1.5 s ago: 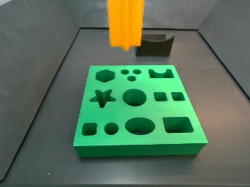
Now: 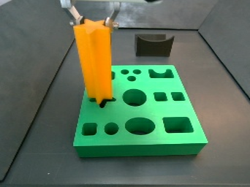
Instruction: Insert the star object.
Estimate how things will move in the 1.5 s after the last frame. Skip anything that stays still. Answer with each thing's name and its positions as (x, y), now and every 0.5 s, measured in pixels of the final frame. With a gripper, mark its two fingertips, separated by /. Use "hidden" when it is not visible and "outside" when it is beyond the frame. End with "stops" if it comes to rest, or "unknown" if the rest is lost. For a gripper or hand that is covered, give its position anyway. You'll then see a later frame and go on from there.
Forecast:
orange star peg: (96, 62) (96, 65) (97, 66) (96, 68)
robot gripper: (81, 34)/(108, 36) (82, 36)/(109, 38) (83, 38)/(109, 39) (82, 40)/(108, 41)

